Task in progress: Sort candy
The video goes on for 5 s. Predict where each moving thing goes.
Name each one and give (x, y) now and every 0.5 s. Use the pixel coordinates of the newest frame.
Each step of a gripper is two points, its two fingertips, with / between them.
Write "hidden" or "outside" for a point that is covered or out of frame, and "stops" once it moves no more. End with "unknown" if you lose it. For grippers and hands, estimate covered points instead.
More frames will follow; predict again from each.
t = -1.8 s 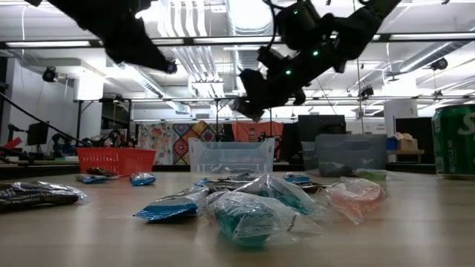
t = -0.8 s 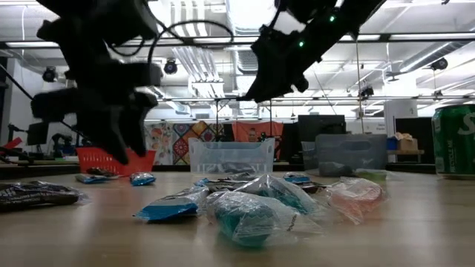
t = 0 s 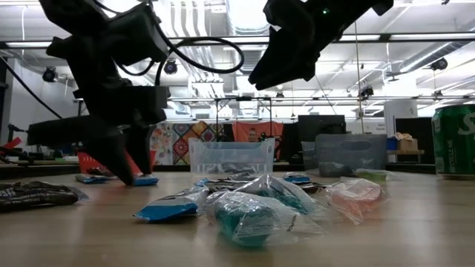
white and blue Hershey's bar: (144, 179) (160, 178) (175, 169) (176, 174) (177, 179) (183, 159) (191, 132) (202, 117) (211, 114) (218, 108) (257, 103)
robot's left gripper: (148, 178)/(135, 186) (151, 179)/(150, 179) (166, 162)/(166, 162) (165, 150)/(165, 150) (166, 167)/(157, 171) (155, 189)/(150, 192) (164, 160)/(164, 160) (199, 112)/(199, 112) (211, 109)/(211, 109) (211, 110)/(210, 109) (186, 128)/(181, 124)
robot's right gripper: (252, 82)/(257, 88) (256, 76)/(260, 83) (262, 89)/(267, 96) (260, 88)/(265, 96) (261, 84)/(265, 93) (262, 83)/(266, 92) (258, 84)/(262, 92) (226, 104)/(233, 103) (222, 105)/(226, 104) (223, 106)/(223, 106) (261, 104)/(262, 104)

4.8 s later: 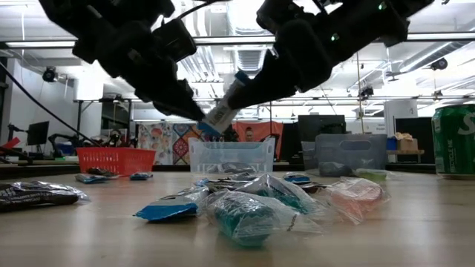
white and blue Hershey's bar: (225, 105) (306, 100) hidden hidden hidden hidden hidden hidden hidden hidden hidden
white and blue Hershey's bar: (94, 178) (94, 178) (94, 178) (94, 178) (94, 178) (94, 178) (95, 177) (116, 155) (137, 133) (166, 108) (199, 81)
robot's left gripper: (202, 119)/(198, 115) (192, 122)/(187, 118) (183, 129)/(180, 125) (130, 154)/(137, 154) (100, 160)/(105, 161) (92, 164)/(94, 166) (91, 178)/(94, 185) (92, 182)/(93, 183) (115, 146)/(115, 146) (175, 53)/(175, 53) (213, 20)/(213, 20)
robot's right gripper: (233, 105)/(233, 105) (309, 96)/(310, 96) (317, 115)/(328, 112) (305, 106)/(318, 104) (303, 104)/(315, 103) (302, 103)/(314, 102) (301, 103)/(314, 102) (301, 102)/(313, 101) (301, 102)/(313, 101) (263, 52)/(261, 58) (245, 28)/(240, 32)

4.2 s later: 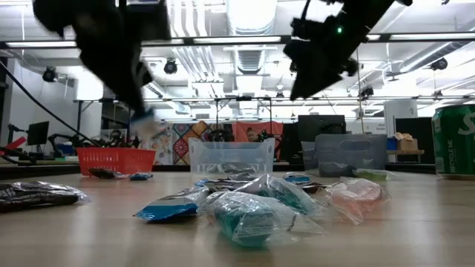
white and blue Hershey's bar: (145, 125) (179, 98) (213, 71) (246, 53) (277, 76) (308, 99) hidden hidden hidden hidden hidden
robot's left gripper: (144, 111)/(144, 111) (196, 34)/(196, 34) (218, 26)/(218, 26) (218, 23)/(218, 23) (214, 36)/(211, 31) (196, 67)/(195, 65) (189, 78)/(188, 76) (191, 92)/(191, 91) (216, 116)/(211, 119) (231, 167)/(216, 181) (237, 171)/(223, 185)
robot's right gripper: (294, 99)/(304, 98) (257, 19)/(252, 25) (234, 36)/(229, 39) (228, 47)/(225, 47) (235, 54)/(235, 54) (299, 99)/(299, 98) (318, 122)/(325, 119) (312, 117)/(319, 114) (304, 100)/(310, 99) (308, 91)/(314, 91) (308, 90)/(314, 91)

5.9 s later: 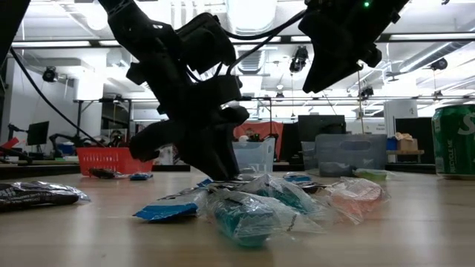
dark brown mini chocolate bar: (240, 177) (237, 176) (235, 102) (212, 127) (216, 159) (217, 166) stops
robot's left gripper: (233, 180)/(228, 184) (223, 175)/(223, 175) (227, 103)/(227, 103) (211, 125)/(211, 125) (206, 126)/(208, 129) (213, 81)/(214, 81) (206, 37)/(204, 32) (206, 40)/(205, 36) (208, 46)/(207, 43) stops
robot's right gripper: (307, 90)/(314, 90) (306, 90)/(313, 90) (305, 89)/(312, 90) (304, 88)/(311, 88) (304, 89)/(311, 89) (320, 106)/(327, 109) (358, 138)/(367, 137) (360, 147)/(367, 146) (367, 161)/(375, 160) (365, 171)/(372, 170) (365, 177)/(365, 177)

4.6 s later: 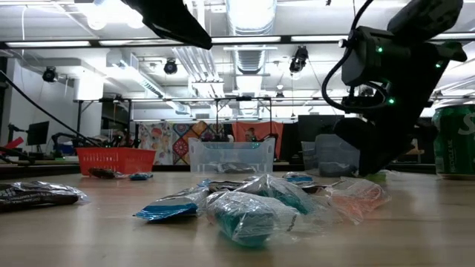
green candy in clear wrapper: (373, 176) (367, 170) (338, 128) (281, 49) hidden hidden (214, 45) (145, 107) hidden hidden hidden
robot's left gripper: (208, 46)/(208, 42) (211, 44)/(210, 40) (217, 44)/(213, 36) (207, 8)/outside outside outside (220, 47)/(219, 47) (131, 115)/(131, 115) (117, 137)/(120, 139) (138, 123)/(141, 124) (133, 118)/(129, 120)
robot's right gripper: (364, 174)/(371, 172) (364, 176)/(364, 176) (337, 128)/(337, 128) (273, 21)/(273, 22) outside outside outside (238, 28)/(238, 28) (239, 32)/(239, 32) (263, 75)/(263, 75) (294, 98)/(294, 98)

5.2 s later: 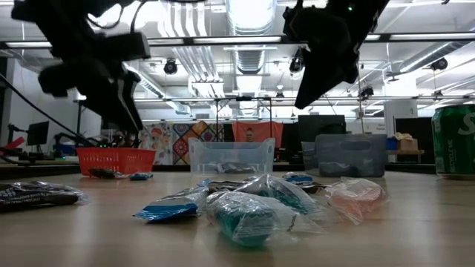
white and blue Hershey's bar: (140, 177) (141, 174) (141, 172) (133, 173) (118, 175) (103, 178) (103, 177) (182, 81) (217, 69) (240, 56) (246, 48)
robot's left gripper: (140, 129)/(136, 132) (146, 164)/(145, 170) (142, 183)/(141, 186) (110, 174)/(105, 175) (90, 172)/(82, 173) (101, 182)/(95, 189) (104, 179)/(103, 180) (182, 80)/(182, 79) (219, 69)/(219, 68) (243, 50)/(243, 49) (245, 41)/(244, 37)
robot's right gripper: (299, 106)/(300, 106) (298, 111)/(298, 111) (298, 111)/(298, 111) (298, 111)/(298, 111) (298, 111)/(298, 111) (298, 112)/(298, 112) (297, 121)/(297, 121) (250, 75)/(250, 76) (235, 32)/(236, 43) (236, 23)/(235, 42) (238, 19)/(236, 26)

